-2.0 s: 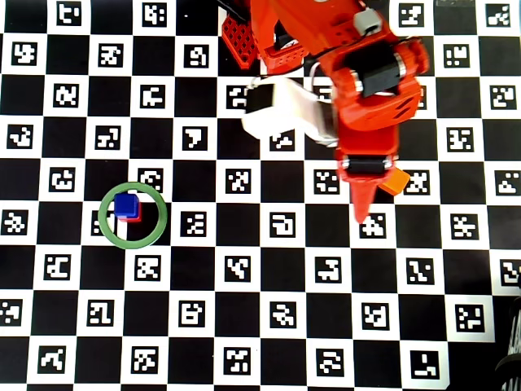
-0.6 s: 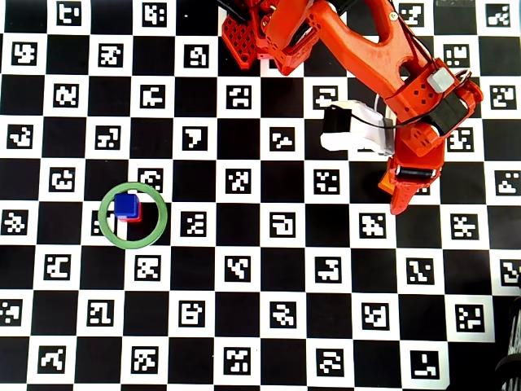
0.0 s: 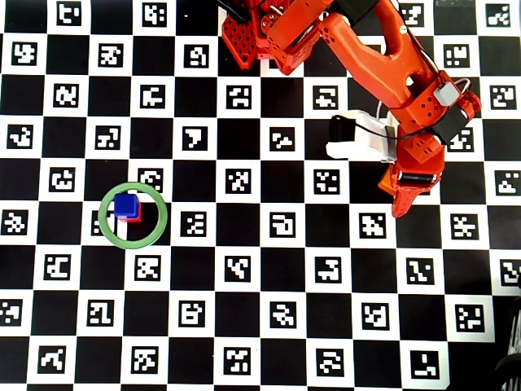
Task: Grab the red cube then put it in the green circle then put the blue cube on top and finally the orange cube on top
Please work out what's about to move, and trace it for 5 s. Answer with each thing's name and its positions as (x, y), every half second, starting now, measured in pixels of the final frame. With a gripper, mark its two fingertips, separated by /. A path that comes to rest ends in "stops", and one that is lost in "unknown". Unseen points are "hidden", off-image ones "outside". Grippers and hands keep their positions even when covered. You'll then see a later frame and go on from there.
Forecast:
red robot gripper: (396, 218)/(399, 167) (395, 222)/(399, 169) (391, 221)/(398, 169) (392, 221)/(400, 170) (391, 223)/(400, 171) (387, 226)/(400, 173) (379, 226)/(398, 173) (376, 220)/(397, 173) (380, 207)/(397, 173) (386, 196)/(397, 174) (369, 209)/(374, 188)

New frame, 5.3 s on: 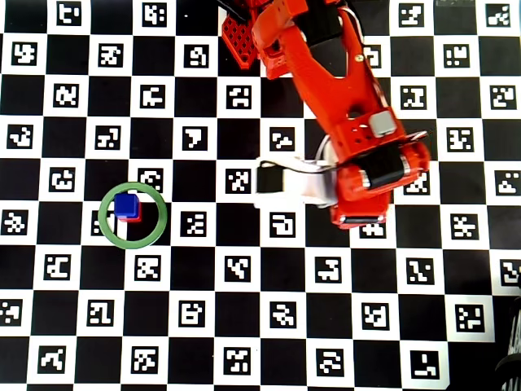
red robot gripper: (357, 219)/(357, 198) (235, 232)/(236, 210) (175, 215)/(176, 193) (137, 217)/(137, 196) (126, 221)/(126, 198) (120, 222)/(121, 200) (120, 220)/(122, 198) (124, 217)/(126, 195) (119, 221)/(122, 199) (113, 226)/(115, 203) (114, 225)/(117, 203)

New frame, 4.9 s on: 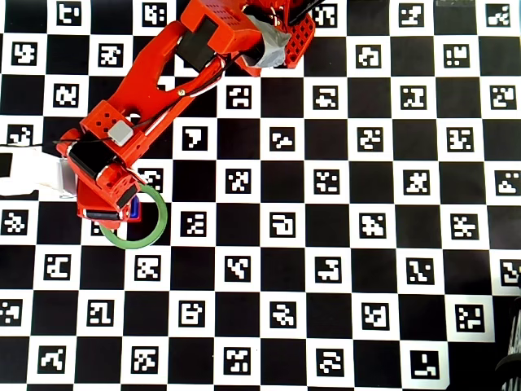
red robot gripper: (114, 226)/(116, 203) (115, 225)/(117, 202) (115, 234)/(118, 200) (115, 245)/(118, 197) (115, 250)/(118, 195) (119, 236)/(121, 184) (146, 210)/(147, 171) (198, 193)/(199, 176) (243, 182)/(236, 176) (255, 167)/(247, 164) (267, 152)/(258, 150)

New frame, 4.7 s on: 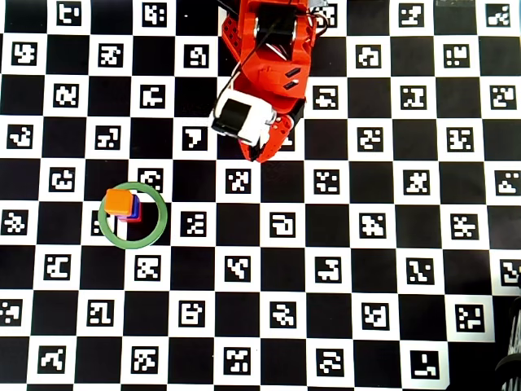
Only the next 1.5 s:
red robot gripper: (259, 161)/(250, 159) (272, 146)/(263, 144) (276, 144)/(267, 142) (279, 142)/(270, 141)

